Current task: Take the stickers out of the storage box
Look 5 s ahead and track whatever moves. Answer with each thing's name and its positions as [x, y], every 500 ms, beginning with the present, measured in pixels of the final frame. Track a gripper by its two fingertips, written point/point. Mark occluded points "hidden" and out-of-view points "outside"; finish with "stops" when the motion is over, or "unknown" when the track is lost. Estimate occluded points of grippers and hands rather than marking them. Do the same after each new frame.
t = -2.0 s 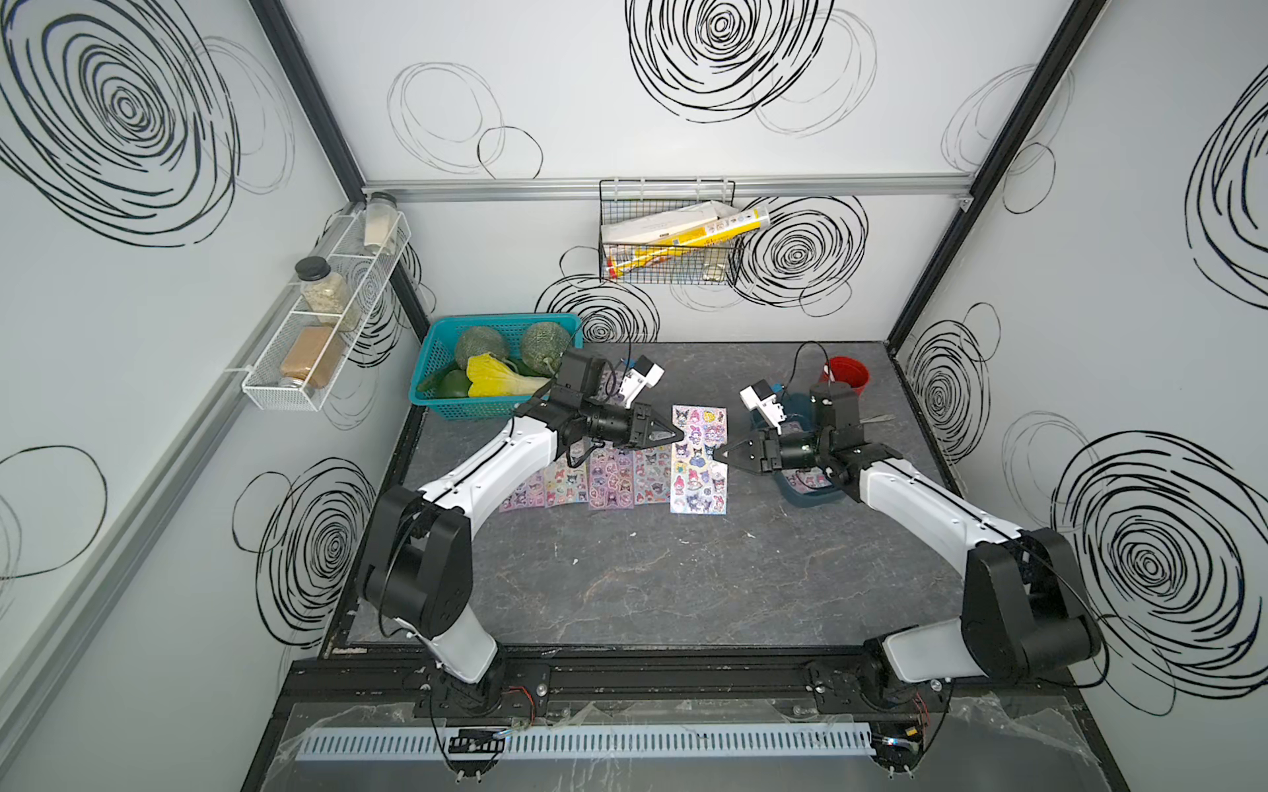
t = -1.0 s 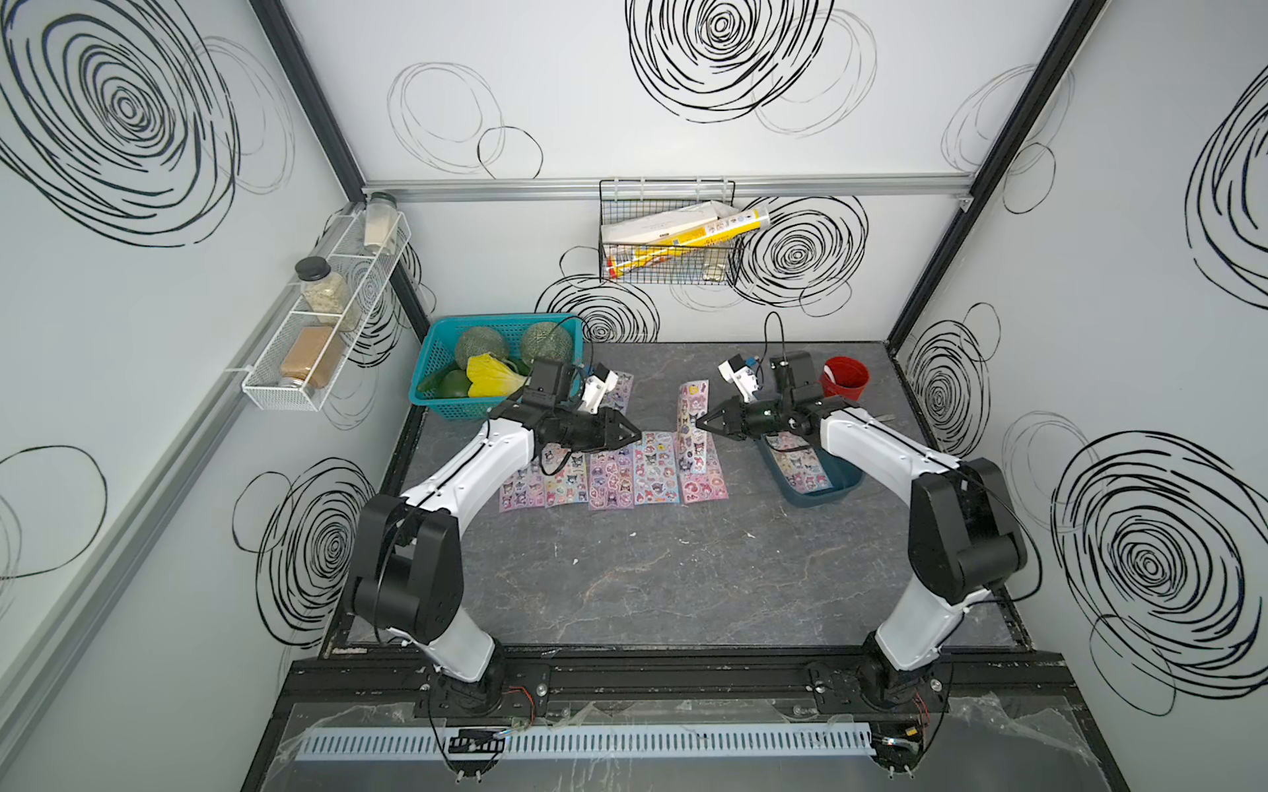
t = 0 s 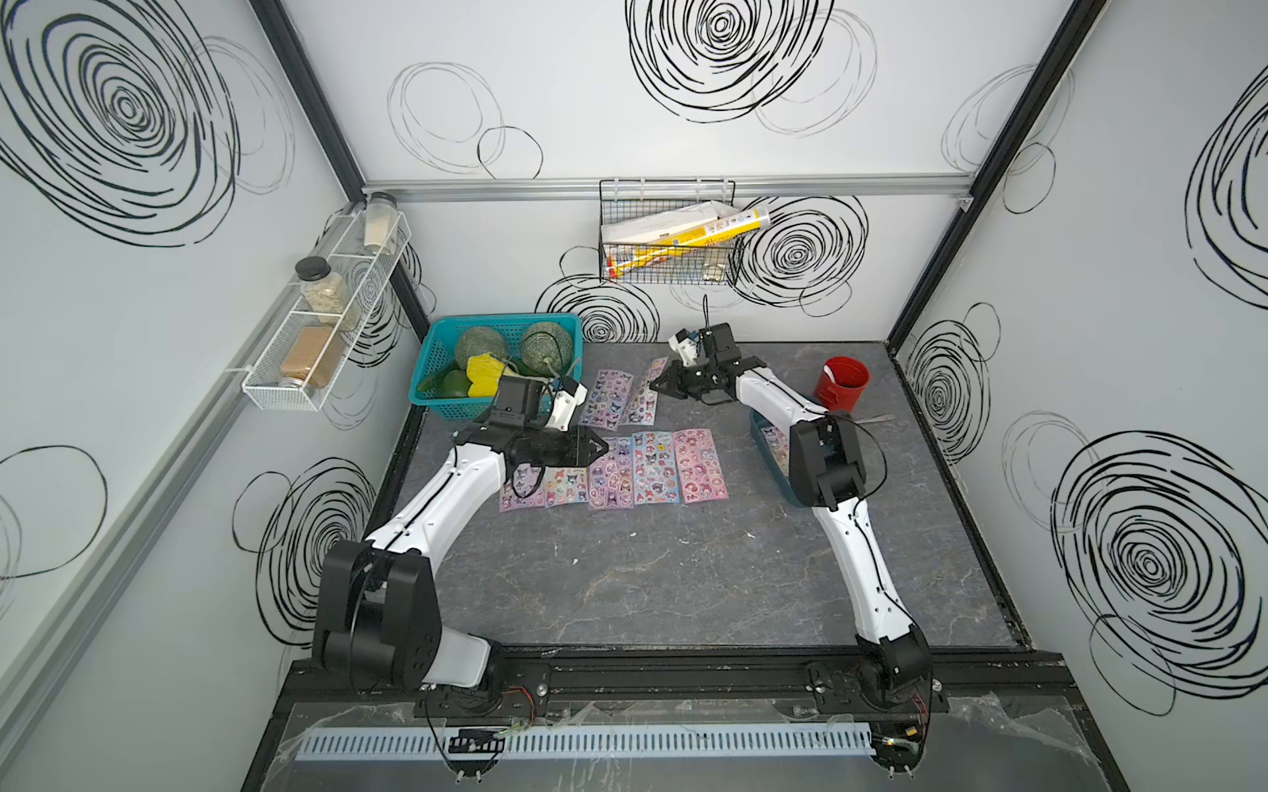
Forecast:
robot's right gripper: [653, 384]/[654, 385] [667, 385]/[670, 386] [661, 391]/[671, 395] [666, 386]/[681, 391] [713, 404]/[734, 405] [782, 437]/[814, 441] [785, 459]/[826, 462] [778, 463]/[819, 464] [777, 457]/[814, 458] [782, 458]/[809, 459] [789, 455]/[807, 456]

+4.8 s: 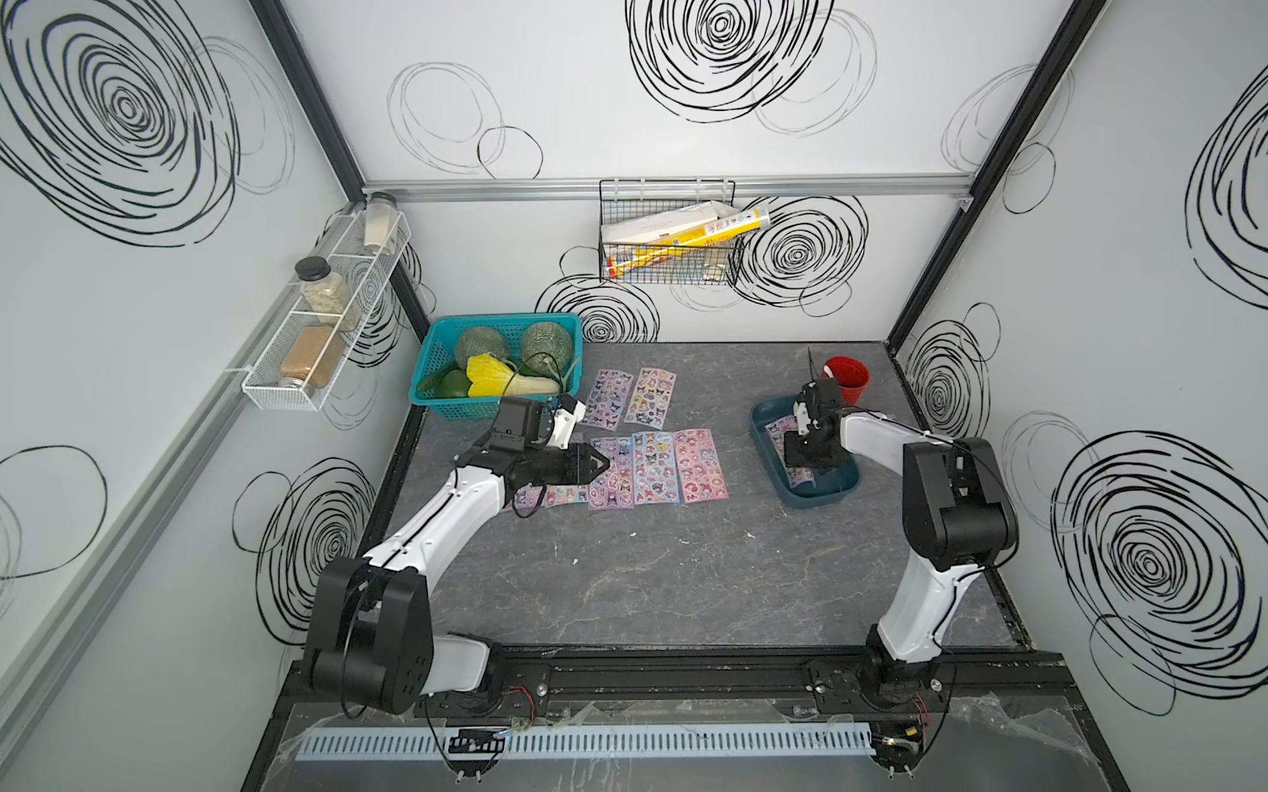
pink sticker sheet: [792, 449] [792, 444] [795, 442] [796, 436] [773, 432] [767, 425] [762, 418] [755, 416] [736, 423] [705, 432] [717, 447]
robot's left gripper: [602, 462]/[613, 462] [606, 463]/[617, 464] [614, 468]/[625, 468] [661, 443]/[671, 442] [699, 424]/[708, 421] [720, 417]/[728, 411] [741, 404]/[750, 399] [746, 402]/[747, 401] [715, 401]/[715, 401] [701, 420]/[701, 420] [716, 431]/[716, 431]
robot's right gripper: [786, 458]/[807, 459] [794, 450]/[807, 451] [796, 444]/[809, 446] [798, 438]/[811, 440] [778, 434]/[788, 437] [777, 417]/[783, 423] [767, 416]/[773, 421] [762, 416]/[768, 421] [753, 418]/[767, 428] [735, 435]/[741, 440] [723, 448]/[723, 449]

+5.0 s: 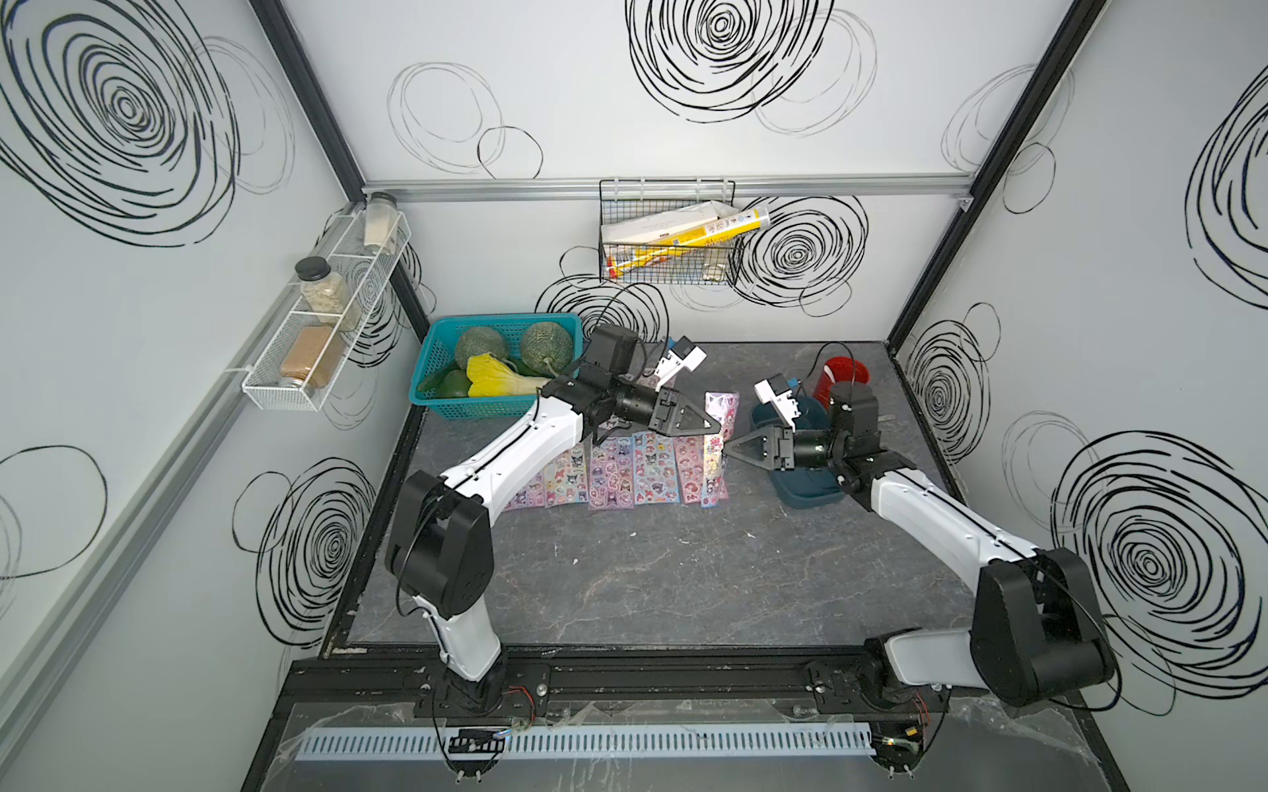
pink sticker sheet: [717, 447] [699, 424] [705, 429] [706, 432] [705, 438] [705, 429] [702, 404] [688, 373] [691, 379] [695, 384] [697, 388]
robot's left gripper: [716, 431]/[716, 431] [697, 417]/[697, 417] [700, 420]/[700, 420] [702, 420]/[702, 420] [689, 420]/[689, 420] [684, 424]/[687, 423] [651, 433]/[660, 430] [632, 439]/[642, 437] [629, 437]/[639, 435] [625, 435]/[636, 433] [571, 390]/[583, 386]
robot's right gripper: [723, 448]/[723, 449] [723, 449]/[722, 448] [721, 441]/[719, 441] [717, 441]/[714, 439] [717, 442]/[716, 442] [714, 440]/[714, 440] [702, 400]/[702, 401] [689, 364]/[689, 364] [707, 380]/[708, 381] [706, 379]/[718, 385] [734, 366]/[754, 368]

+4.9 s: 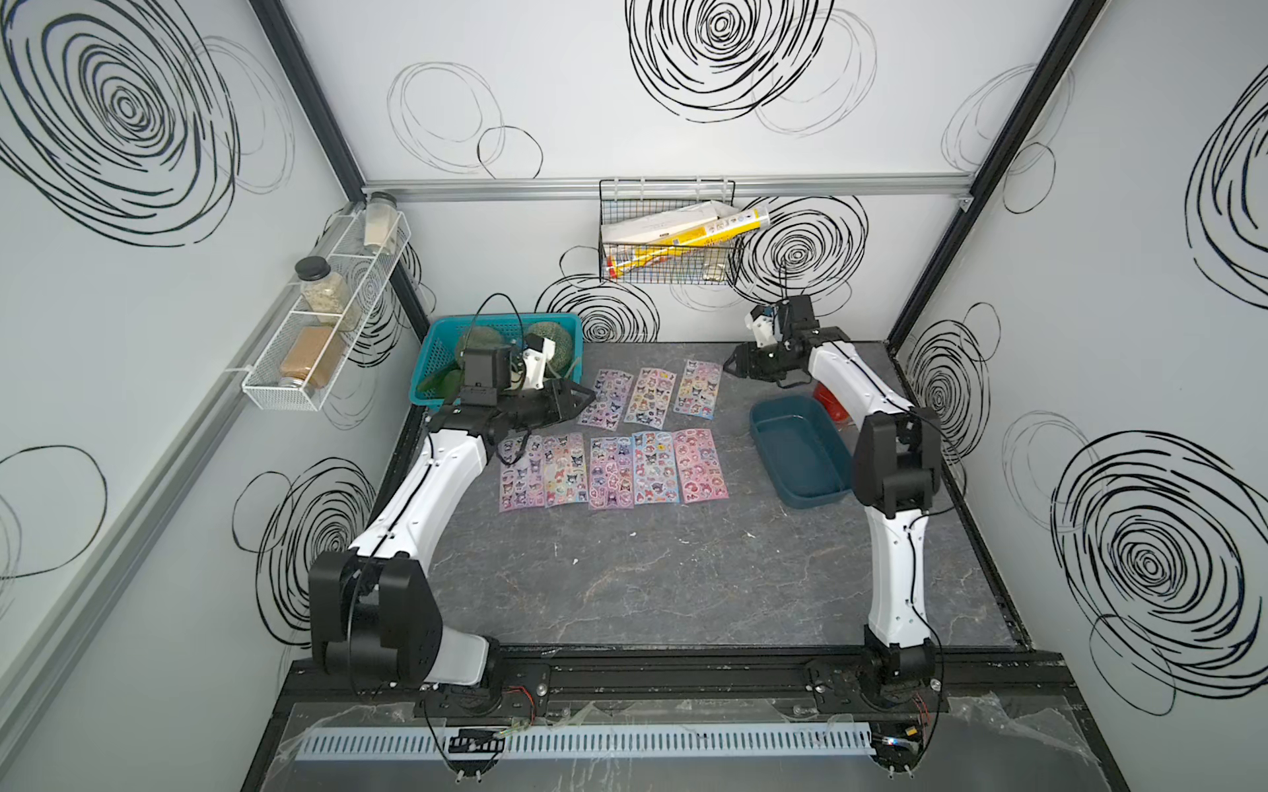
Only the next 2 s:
robot's left gripper: [585, 399]/[596, 395] [513, 394]/[541, 382] [474, 428]/[507, 408] [462, 472]/[501, 448] [460, 468]/[504, 450]
robot's right gripper: [725, 367]/[743, 370] [778, 419]/[818, 418] [844, 445]/[896, 465] [845, 461]/[899, 479] [827, 451]/[880, 461]

